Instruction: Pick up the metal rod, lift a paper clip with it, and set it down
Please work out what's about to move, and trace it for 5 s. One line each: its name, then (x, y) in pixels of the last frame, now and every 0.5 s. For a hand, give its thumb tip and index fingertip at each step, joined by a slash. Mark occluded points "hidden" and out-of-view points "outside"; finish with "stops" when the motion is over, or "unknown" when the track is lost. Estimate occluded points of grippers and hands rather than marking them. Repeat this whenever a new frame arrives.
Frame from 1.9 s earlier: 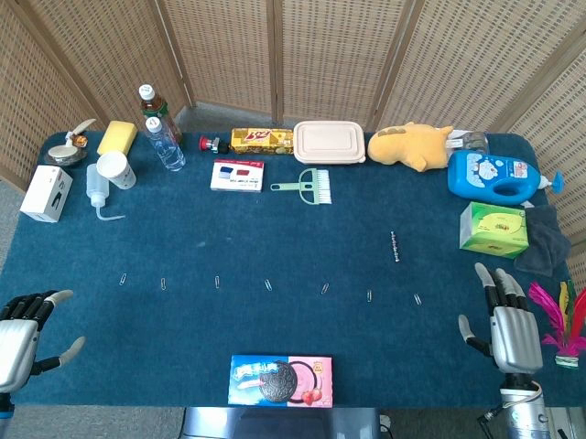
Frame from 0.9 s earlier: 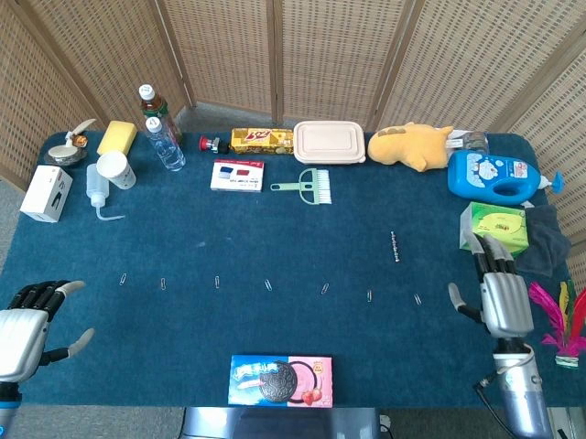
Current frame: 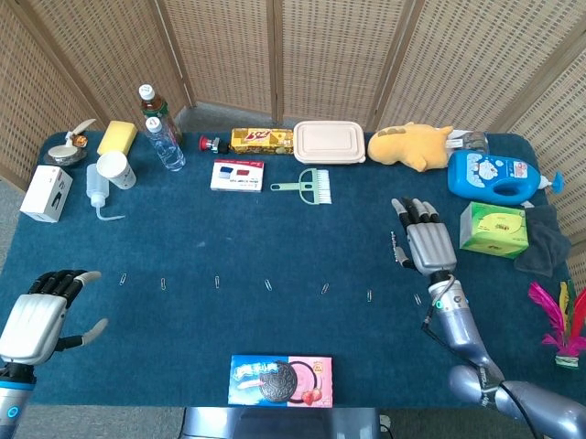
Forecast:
right robot hand: (397, 248)/(394, 200) (398, 249)/(392, 203) (396, 254)/(386, 210) (398, 258)/(385, 214) (397, 258)/(384, 214) (390, 256)/(378, 212) (393, 257)/(381, 213) (400, 255)/(390, 211) (407, 250)/(398, 205) (408, 247)/(400, 202) (395, 248)/(386, 201)

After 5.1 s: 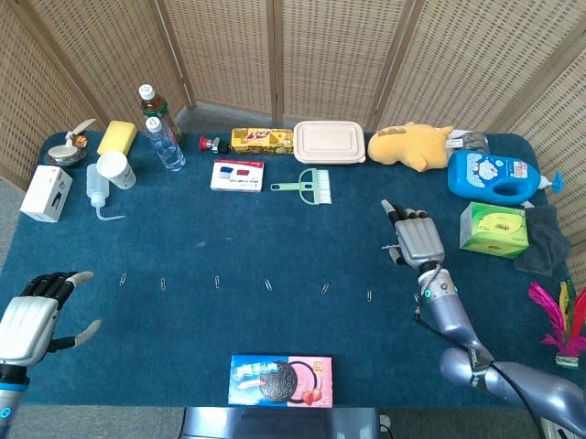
right robot hand: (392, 249)/(383, 201) (385, 251)/(375, 217) (386, 259)/(378, 235) (377, 258)/(376, 251) (375, 252)/(374, 244) (380, 250)/(378, 241) (382, 250)/(381, 242) stops

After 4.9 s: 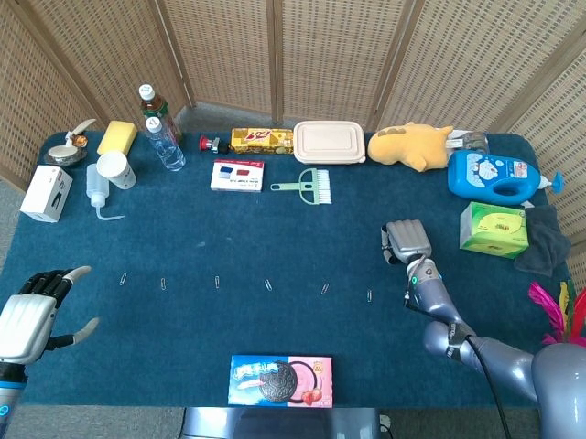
beaded metal rod: (396, 246) (396, 246) (391, 246) (369, 258) (338, 270) (303, 278) (285, 279) (281, 279) (277, 278) (273, 277) (287, 266)
right robot hand: (385, 252)/(385, 245) (385, 250)/(385, 244) (379, 249)/(378, 243) (358, 261)/(357, 256) (328, 272)/(326, 267) (295, 281)/(292, 275) (277, 281)/(275, 276) (273, 281)/(271, 275) (270, 280)/(268, 274) (266, 279)/(264, 273) (280, 267)/(278, 262)

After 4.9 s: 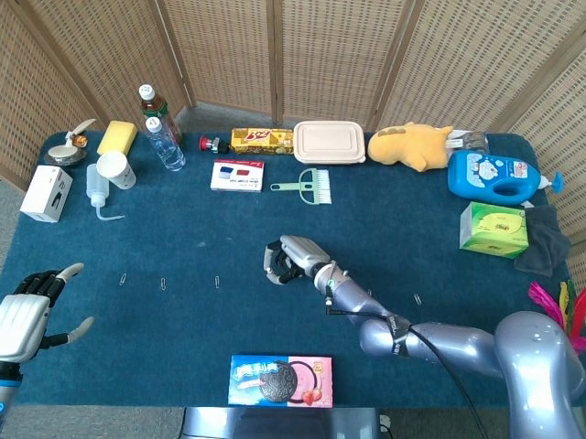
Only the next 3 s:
beaded metal rod: (277, 272) (318, 250) (344, 236) (341, 236) stops
left robot hand: (92, 318)/(82, 265) (97, 318)/(88, 265) (100, 319)/(91, 265) (100, 322)/(91, 266) (96, 326)/(86, 270) (86, 333)/(73, 279) (79, 340)/(64, 287)
right robot hand: (268, 273)/(266, 268) (311, 250)/(309, 244) (343, 234)/(340, 220) (353, 232)/(352, 197) (371, 226)/(379, 177) (418, 251)/(433, 199) (454, 284)/(472, 235)

